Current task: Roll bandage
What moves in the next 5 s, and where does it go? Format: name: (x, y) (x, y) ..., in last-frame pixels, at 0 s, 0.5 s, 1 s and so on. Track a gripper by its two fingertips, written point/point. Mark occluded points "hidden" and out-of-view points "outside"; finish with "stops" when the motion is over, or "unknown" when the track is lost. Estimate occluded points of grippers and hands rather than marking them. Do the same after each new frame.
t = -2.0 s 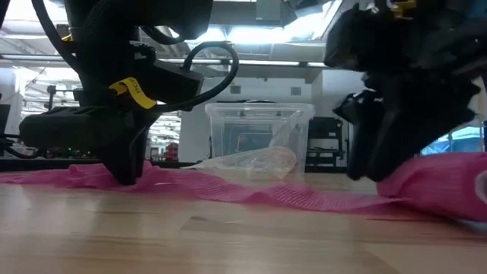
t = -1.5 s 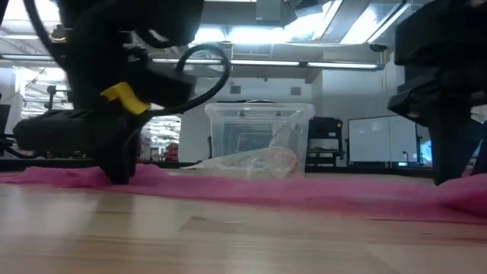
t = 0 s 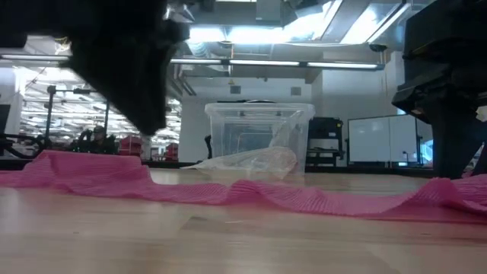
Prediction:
pink bandage roll: (274, 195) (274, 195) (274, 195) (274, 195) (266, 188) (263, 187) (204, 183) (201, 182) (199, 182) stops
robot's left gripper: (165, 127)/(156, 134) (311, 161)/(312, 165) (311, 204)/(313, 209) (305, 205)/(306, 210) (234, 221)/(231, 228) (211, 238)/(206, 247) (220, 233)/(216, 242) (226, 222)/(222, 231) (236, 135)/(234, 137) (225, 107)/(215, 96) (311, 46)/(329, 25)
robot's right gripper: outside/(472, 206) outside/(467, 204) (485, 152)/(442, 149) (474, 173)/(426, 168) outside outside outside (461, 74)/(429, 82) (404, 111)/(385, 113) (404, 111)/(384, 111) (414, 110)/(391, 113)

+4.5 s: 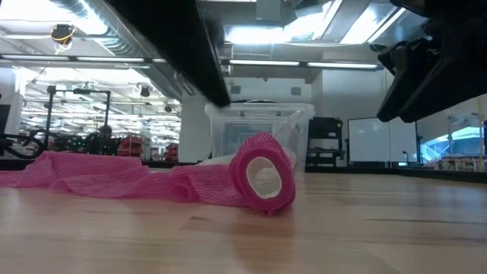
pink bandage roll: (196, 182) (195, 182) (194, 182) (193, 182) (186, 182) (188, 182) (199, 180) (212, 175) (258, 151) (296, 100) (288, 104)
robot's left gripper: (225, 107)/(215, 96) (311, 46)/(329, 25) (254, 148)/(256, 161) (258, 160)/(261, 173) (230, 171)/(232, 184) (235, 169)/(239, 181) (237, 163)/(245, 173) (245, 139)/(256, 147) (256, 118)/(257, 119) outside outside
robot's right gripper: (404, 111)/(384, 111) (414, 110)/(391, 113) (419, 111)/(395, 113) (406, 105)/(384, 108) (311, 141)/(310, 136) (279, 173)/(279, 169) (288, 176)/(287, 175) (299, 181)/(298, 185) (327, 167)/(323, 172) outside/(415, 8) outside

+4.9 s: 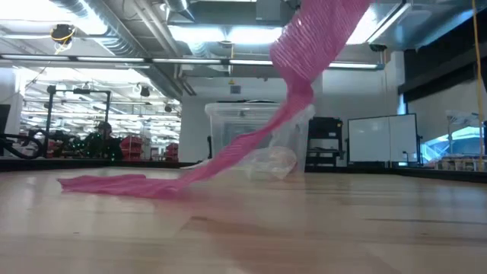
pink bandage roll: (285, 103) (297, 107) (354, 99) (386, 110) (419, 121) (440, 133) (415, 152) (392, 158) (379, 147) (374, 142) (368, 129)
robot's right gripper: outside outside outside outside outside outside outside outside/(381, 4) outside/(365, 2) (329, 10)/(341, 28) (343, 32)/(343, 32)

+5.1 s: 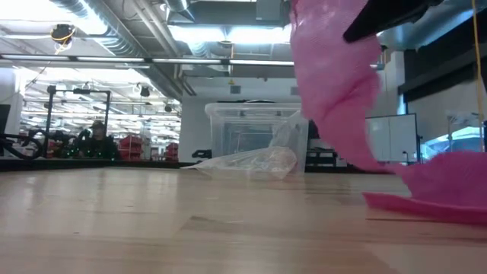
pink bandage roll: (367, 126) (426, 114) (407, 122) (394, 100) (381, 79) (364, 87) (359, 100) (363, 102) (361, 103) (390, 117) (407, 122)
robot's right gripper: (351, 29)/(351, 29) outside outside outside outside outside (371, 4)/(355, 34) (372, 80)/(371, 81) (387, 83)/(382, 86) outside outside

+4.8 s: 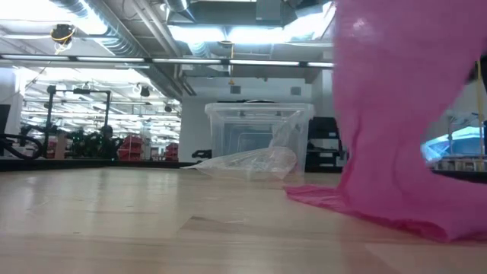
pink bandage roll: (403, 122) (413, 123) (423, 124) (432, 126) (415, 126) (396, 127) (372, 130) (356, 131) (367, 121) (372, 114) (369, 114)

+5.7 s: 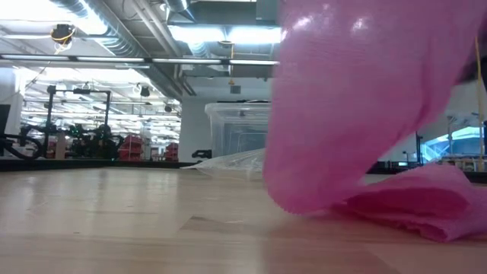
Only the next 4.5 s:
pink bandage roll: (365, 114) (383, 128) (320, 141) (270, 167) (270, 171) (278, 190) (244, 187) (247, 189) (244, 188) (238, 186)
robot's left gripper: outside outside outside outside (152, 87)/(163, 76) (58, 158)/(63, 148) (77, 91)/(82, 67) (95, 105)/(102, 83) (103, 81)/(105, 41) (70, 189)/(72, 167)
robot's right gripper: outside outside outside/(280, 1) (226, 29)/(227, 30) (227, 46)/(229, 46) (205, 141)/(207, 139) (164, 144)/(173, 145) (178, 108)/(196, 116) (360, 135)/(316, 117) (379, 199)/(340, 169)

